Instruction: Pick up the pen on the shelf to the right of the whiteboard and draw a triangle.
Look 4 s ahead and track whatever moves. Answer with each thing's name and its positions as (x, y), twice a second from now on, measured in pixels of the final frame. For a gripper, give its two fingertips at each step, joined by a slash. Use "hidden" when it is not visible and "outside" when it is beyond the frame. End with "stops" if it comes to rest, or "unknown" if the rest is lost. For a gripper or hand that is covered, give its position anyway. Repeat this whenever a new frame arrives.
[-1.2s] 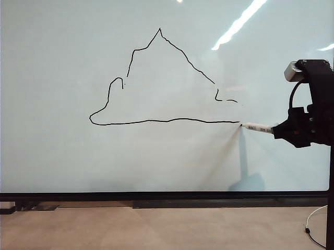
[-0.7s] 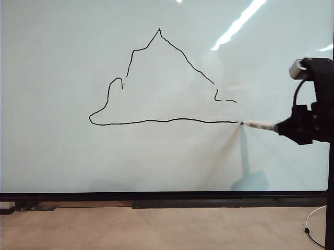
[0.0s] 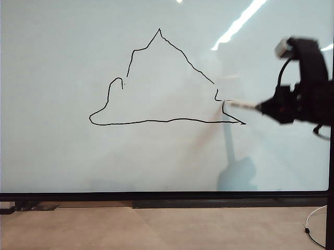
white marker pen: (246, 105) (274, 80) (298, 77) (322, 75) (329, 57) hidden hidden hidden hidden
robot's right gripper: (261, 111)/(264, 111) (291, 80)/(295, 81) (319, 66)/(323, 66) outside outside outside outside outside outside

